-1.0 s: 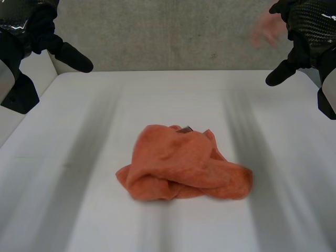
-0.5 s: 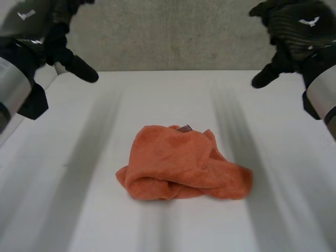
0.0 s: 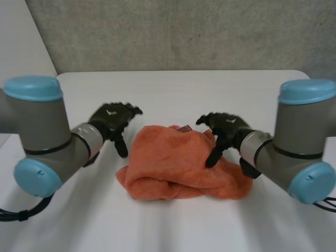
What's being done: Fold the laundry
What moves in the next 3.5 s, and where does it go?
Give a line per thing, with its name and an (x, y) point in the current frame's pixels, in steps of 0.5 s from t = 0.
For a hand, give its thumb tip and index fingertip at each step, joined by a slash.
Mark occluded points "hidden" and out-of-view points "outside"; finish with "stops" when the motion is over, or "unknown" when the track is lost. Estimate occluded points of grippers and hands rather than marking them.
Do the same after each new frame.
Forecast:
orange towel: (181, 165) (180, 163) (180, 161) (181, 166) (183, 178) (183, 178) (183, 178) (182, 171)
left robot hand: (124, 155)/(142, 113) (139, 176)/(155, 136) (154, 197)/(168, 159) (150, 191)/(164, 151) (124, 154)/(138, 110) (118, 159)/(132, 114) (113, 163)/(126, 118) (113, 166)/(126, 121)
right robot hand: (208, 165)/(197, 123) (220, 178)/(204, 139) (231, 190)/(211, 154) (239, 188)/(220, 153) (234, 173)/(221, 138) (204, 200)/(186, 166) (175, 226)/(151, 194) (172, 222)/(146, 189)

